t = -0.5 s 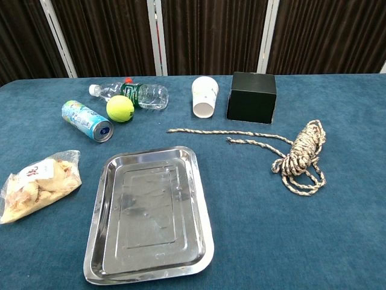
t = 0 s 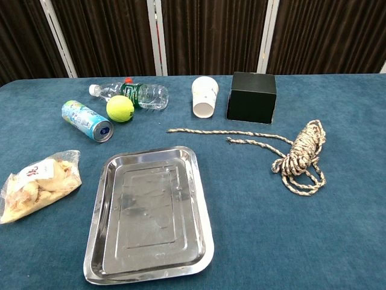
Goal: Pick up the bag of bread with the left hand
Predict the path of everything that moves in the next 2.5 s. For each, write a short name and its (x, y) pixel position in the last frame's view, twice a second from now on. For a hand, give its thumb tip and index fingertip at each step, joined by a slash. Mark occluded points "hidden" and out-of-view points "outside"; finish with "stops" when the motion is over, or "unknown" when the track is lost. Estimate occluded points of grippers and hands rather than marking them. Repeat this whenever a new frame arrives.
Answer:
clear bag of bread: (41, 187) (41, 187) (36, 185) (43, 169) (97, 171) (147, 204)
left robot hand: outside (0, 202)/(10, 137) (36, 203)/(50, 152) (57, 171)/(54, 139) (83, 154)/(90, 103) (86, 158)/(108, 82)

